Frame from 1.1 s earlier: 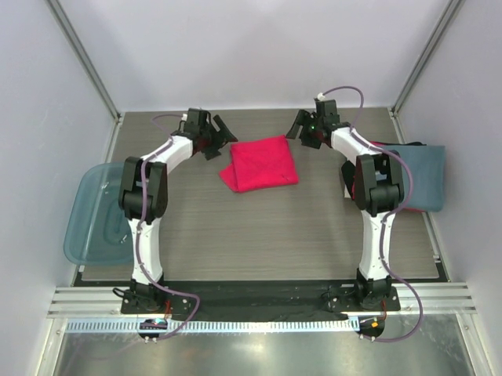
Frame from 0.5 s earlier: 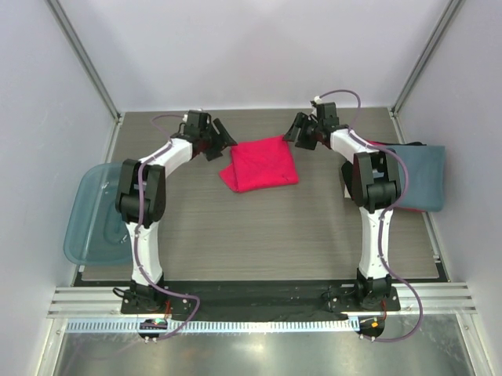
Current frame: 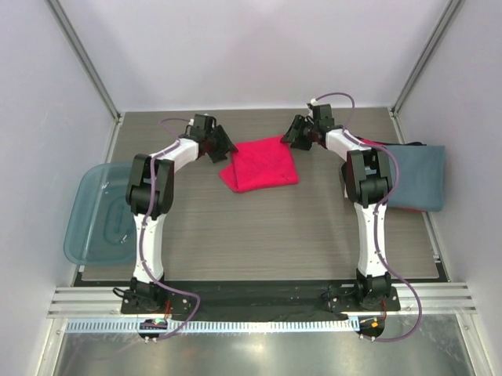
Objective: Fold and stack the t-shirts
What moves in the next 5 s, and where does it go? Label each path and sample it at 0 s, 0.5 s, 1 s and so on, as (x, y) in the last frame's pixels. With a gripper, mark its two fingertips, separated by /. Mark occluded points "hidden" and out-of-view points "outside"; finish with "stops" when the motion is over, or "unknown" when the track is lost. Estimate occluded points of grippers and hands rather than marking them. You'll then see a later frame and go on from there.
folded red t-shirt: (260, 164) (260, 164) (261, 165) (268, 154) (327, 158) (388, 185) (398, 183) (398, 177) stops
robot's left gripper: (228, 157)/(238, 150) (234, 154)/(239, 150) (238, 152)/(238, 152) (240, 140)/(240, 140) (299, 143)/(299, 143) (373, 166)/(374, 167) (386, 162)/(387, 162) (380, 148)/(381, 148) (333, 135)/(349, 129) (305, 123)/(325, 118) (247, 139)/(272, 133)
robot's right gripper: (281, 142)/(290, 146) (277, 143)/(283, 145) (278, 144)/(278, 144) (287, 129)/(287, 129) (365, 129)/(366, 129) (435, 161)/(436, 161) (452, 170)/(453, 170) (448, 160)/(448, 160) (432, 130)/(447, 152) (426, 110)/(444, 130) (324, 115)/(347, 122)

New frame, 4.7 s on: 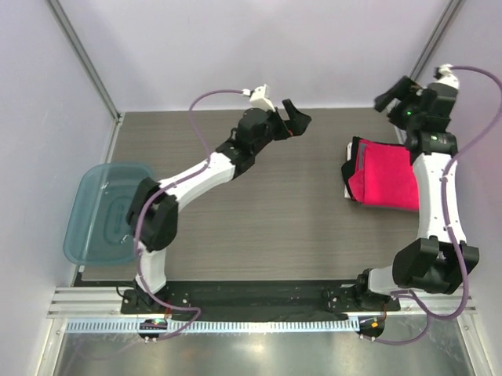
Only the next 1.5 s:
robot's left gripper: (286, 122)/(309, 117) (223, 174)/(247, 168) (214, 190)/(238, 186) (216, 197)/(239, 196)
robot's right gripper: (378, 99)/(400, 114) (303, 143)/(326, 147) (278, 197)/(303, 195) (277, 196)/(302, 194)

